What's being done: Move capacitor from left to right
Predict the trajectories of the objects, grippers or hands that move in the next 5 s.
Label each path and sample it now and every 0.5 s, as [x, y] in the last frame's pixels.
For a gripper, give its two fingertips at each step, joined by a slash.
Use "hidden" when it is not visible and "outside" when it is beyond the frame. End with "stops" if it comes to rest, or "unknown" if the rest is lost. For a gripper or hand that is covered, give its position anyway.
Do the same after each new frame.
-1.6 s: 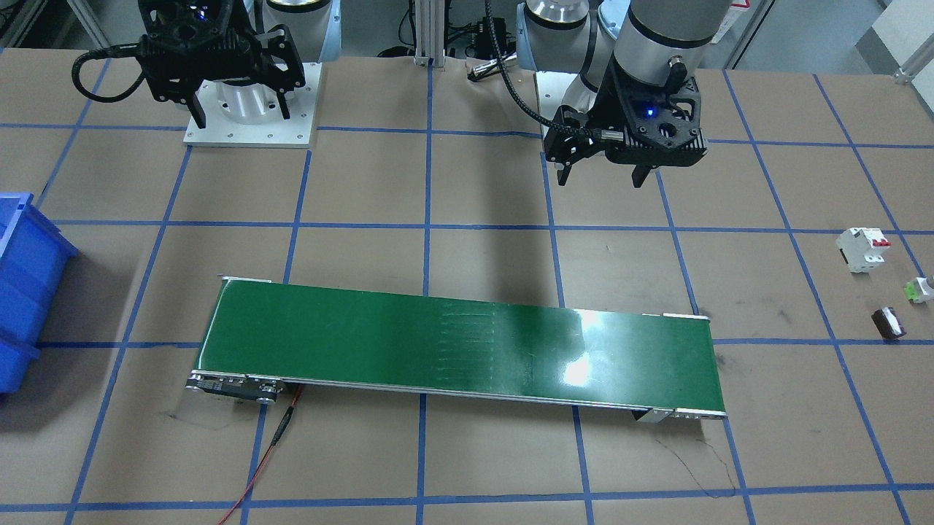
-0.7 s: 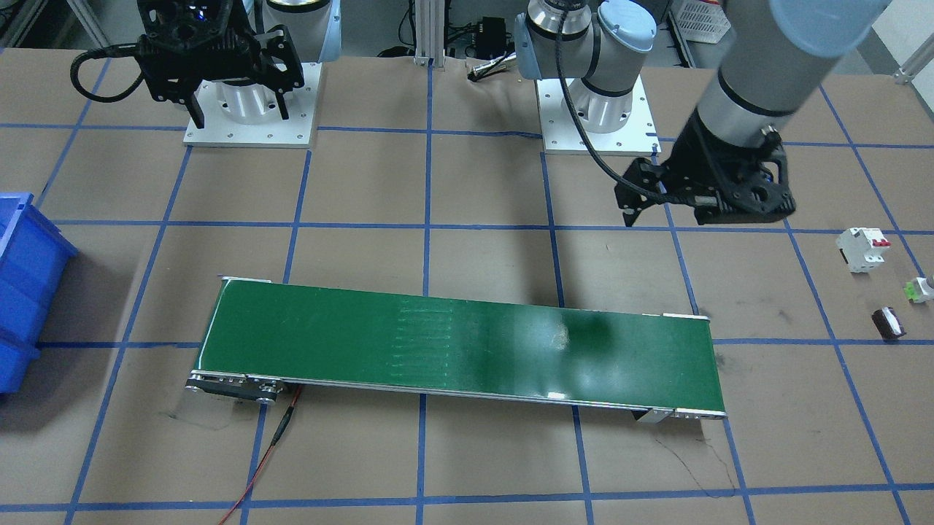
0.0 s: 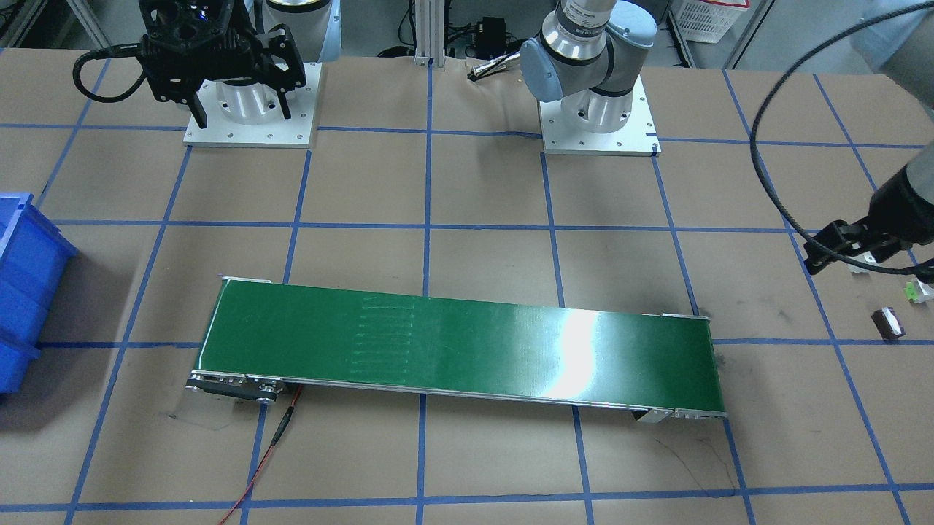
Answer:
small black cylindrical capacitor: [887, 322] [887, 322] [887, 322] [887, 322] [887, 322] [887, 322] [887, 322] [887, 322] [880, 333] [872, 344] [799, 357]
robot's left gripper: [872, 258]/[811, 269] outside/[886, 285] [933, 304]/[890, 312] [919, 317]/[879, 323] [915, 322]/[873, 324] [906, 320]/[866, 320] [895, 315]/[868, 315] [888, 315]/[872, 315] [901, 309]/[885, 309] [889, 333]/[869, 331] [804, 352]/[781, 348]

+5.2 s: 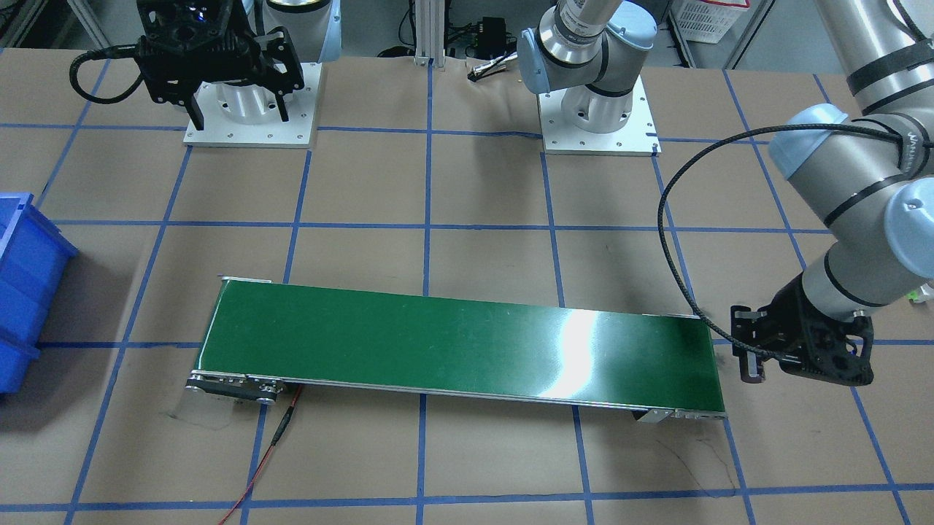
small black cylindrical capacitor: [750, 365] [721, 351] [707, 348] [697, 348] [685, 347] [663, 349] [639, 348] [614, 346] [586, 343] [558, 341] [531, 339]
robot's left gripper: [761, 354]/[739, 350] [725, 341]/[704, 340] [710, 338]/[691, 336] [704, 338]/[684, 336] [694, 342]/[674, 340] [699, 341]/[663, 339] [689, 309]/[633, 310] [683, 241]/[619, 245] [639, 203]/[570, 203] [647, 209]/[573, 208] [632, 187]/[560, 184]
robot's right gripper: [284, 119]/[206, 127] [284, 119]/[206, 126] [284, 119]/[206, 127] [284, 119]/[206, 126] [284, 119]/[206, 126] [284, 118]/[206, 126] [283, 119]/[206, 127] [292, 152]/[218, 161] [318, 231]/[254, 242] [322, 281]/[267, 291] [320, 291]/[265, 301]

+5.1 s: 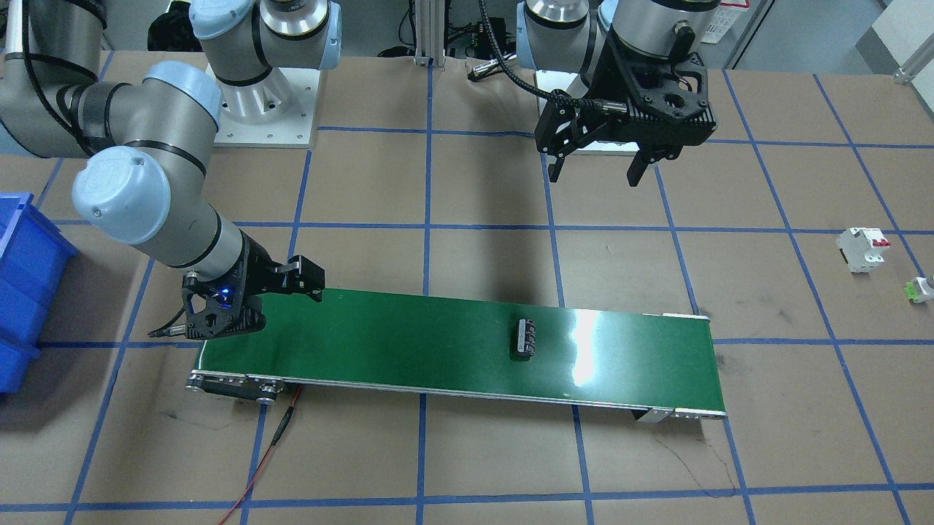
small black cylindrical capacitor: [524, 338] [497, 336] [471, 334] [444, 332] [418, 329] [391, 327] [363, 325] [340, 324] hidden hidden hidden
robot's right gripper: [319, 294]/[264, 304] [311, 315]/[253, 325] [310, 318]/[252, 328] [319, 317]/[261, 327] [336, 322]/[279, 334] [338, 325]/[282, 329] [347, 323]/[292, 324] [357, 321]/[305, 323] [341, 327]/[288, 330] [308, 328]/[271, 331] [268, 330]/[247, 332]

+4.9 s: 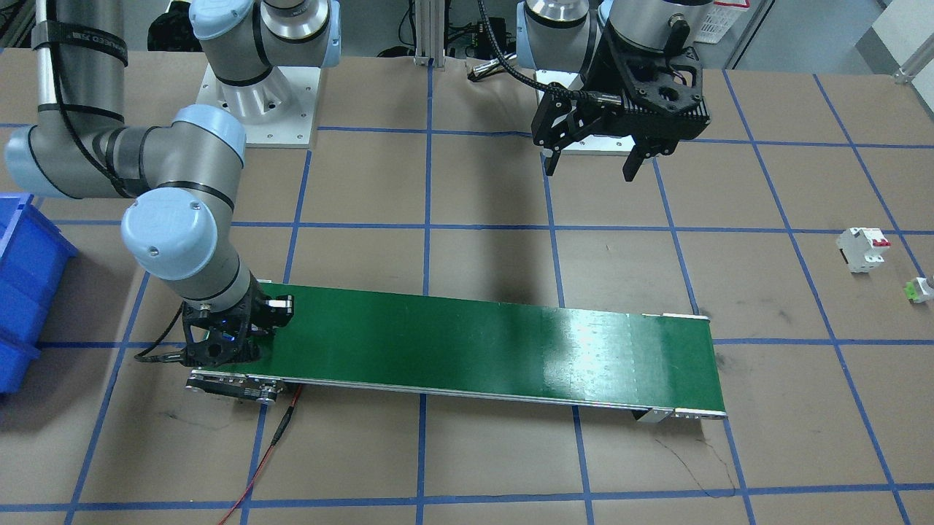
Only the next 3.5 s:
robot's right gripper: [281, 328]/[253, 331] [229, 333]/[205, 336] [66, 325]/[35, 334] outside outside outside [145, 178]/[59, 201] [282, 152]/[203, 164]

